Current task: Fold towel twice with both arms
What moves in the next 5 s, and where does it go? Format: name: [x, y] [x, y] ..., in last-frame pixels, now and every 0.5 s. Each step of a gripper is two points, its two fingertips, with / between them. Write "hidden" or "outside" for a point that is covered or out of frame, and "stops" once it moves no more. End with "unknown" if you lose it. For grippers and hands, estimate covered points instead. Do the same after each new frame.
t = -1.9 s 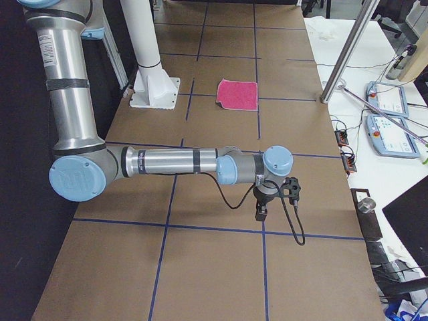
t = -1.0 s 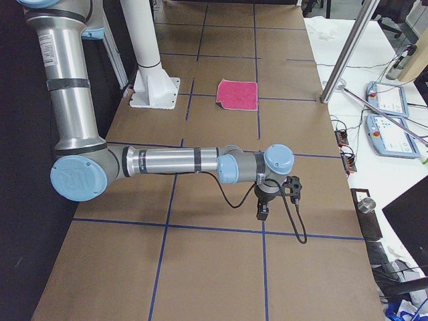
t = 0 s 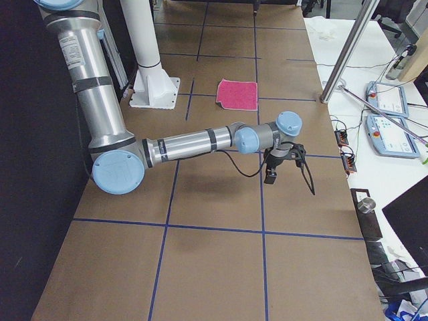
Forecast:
robot's left gripper: [254, 14]/[252, 20] [254, 39]/[253, 45] [242, 55]/[244, 62] [225, 67]/[231, 74] [217, 73]/[226, 80] [216, 75]/[225, 82] [218, 76]/[227, 82] [219, 76]/[228, 83] [218, 76]/[227, 83] [220, 79]/[225, 84] [220, 80]/[225, 84]
robot's right gripper: [266, 162]/[266, 180] [260, 130]/[258, 145] [245, 108]/[240, 121] [235, 98]/[228, 110] [232, 93]/[223, 102] [227, 94]/[219, 103] [226, 98]/[218, 107] stops

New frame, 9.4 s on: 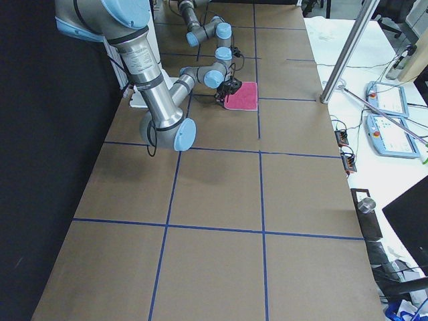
pink and grey towel: [239, 95] [239, 94] [239, 93] [239, 92] [237, 92] [234, 92] stops
robot's left gripper: [221, 82]/[221, 82] [223, 80]/[223, 80] [223, 75]/[223, 75] [219, 73]/[219, 73] [217, 73]/[217, 73] [213, 74]/[213, 75] [211, 75]/[211, 75] [212, 74]/[212, 74] [217, 73]/[217, 73] [219, 74]/[219, 74] [222, 77]/[223, 77]
robot's right gripper: [222, 102]/[222, 102] [225, 100]/[225, 100] [227, 96]/[227, 96] [223, 97]/[223, 97] [219, 98]/[219, 98] [215, 96]/[215, 96] [213, 94]/[213, 94] [214, 94]/[214, 94] [217, 98]/[217, 98] [219, 99]/[219, 99] [223, 100]/[223, 100]

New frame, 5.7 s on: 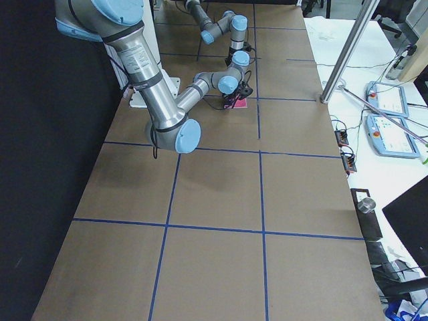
robot's left gripper: [229, 78]/[230, 78] [232, 77]/[232, 77] [233, 78]/[233, 78] [235, 78]/[235, 78] [237, 74]/[243, 77] [245, 64]/[254, 69] [250, 58]/[255, 63] [246, 62]/[248, 67] [239, 68]/[242, 74] [232, 74]/[236, 80] [226, 77]/[230, 83]
robot's right gripper: [229, 102]/[229, 102] [231, 102]/[231, 102] [232, 102]/[232, 102] [234, 102]/[234, 102] [245, 102]/[239, 107] [260, 99]/[251, 110] [264, 111]/[258, 125] [264, 139]/[262, 154] [263, 175]/[265, 193] [264, 193]/[267, 213] [264, 193]/[268, 213]

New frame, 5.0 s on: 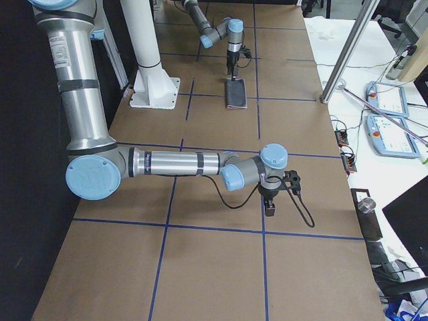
robot's left gripper: [226, 77]/[230, 83] [225, 78]/[229, 84] [226, 80]/[228, 84] [226, 81]/[227, 84] [226, 83]/[226, 83] [227, 83]/[227, 83] [232, 84]/[232, 84] [233, 93]/[233, 93] [235, 101]/[235, 101] [236, 106]/[236, 106] [235, 107]/[234, 107]

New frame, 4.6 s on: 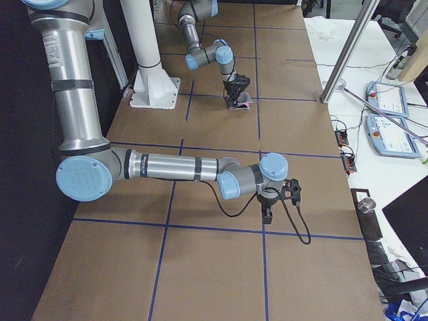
robot's left gripper: [235, 106]/[235, 106] [236, 106]/[234, 109] [239, 100]/[232, 109] [249, 81]/[243, 89] [258, 51]/[256, 57] [263, 24]/[260, 29] [255, 9]/[253, 14] [245, 1]/[242, 6] outside/[235, 3] outside/[232, 1] outside/[233, 0]
robot's right gripper: [264, 198]/[265, 219] [264, 199]/[265, 221] [264, 200]/[265, 222] [270, 193]/[272, 214] [274, 186]/[277, 207] [275, 190]/[277, 212] [267, 202]/[268, 225] [264, 206]/[264, 230] [258, 210]/[258, 234] [246, 216]/[245, 240] [238, 214]/[239, 238]

